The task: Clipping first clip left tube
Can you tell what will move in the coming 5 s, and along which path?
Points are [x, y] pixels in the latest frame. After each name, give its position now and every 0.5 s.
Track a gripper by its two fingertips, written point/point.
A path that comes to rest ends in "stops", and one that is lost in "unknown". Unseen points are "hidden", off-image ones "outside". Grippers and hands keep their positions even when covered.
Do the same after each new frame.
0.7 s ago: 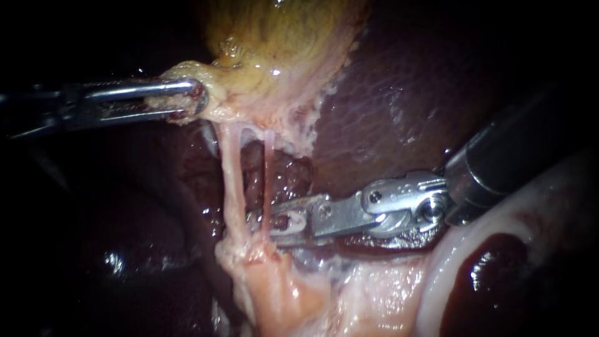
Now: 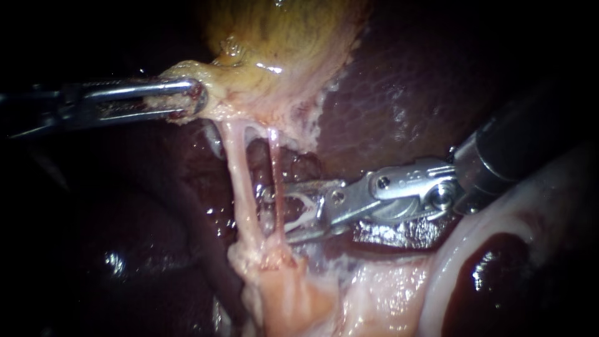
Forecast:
white surgical clip: [291, 213] [325, 202] [351, 199] [331, 221] [303, 232] [286, 225] [268, 219] [252, 241] [241, 265] stops
thick pale pink tube (cystic duct): [241, 187] [244, 186] [246, 184] [246, 184] [246, 184] [245, 183] [244, 183] [241, 187] [233, 198] stops
right gripper: [260, 194]/[264, 243] [291, 182]/[293, 233] [315, 178]/[314, 232] [294, 199]/[294, 256] [268, 210]/[265, 268] [254, 204]/[248, 259] [241, 198]/[231, 250] [216, 223]/[212, 277] [203, 246]/[200, 301] [200, 253]/[198, 294] [198, 258]/[197, 278]

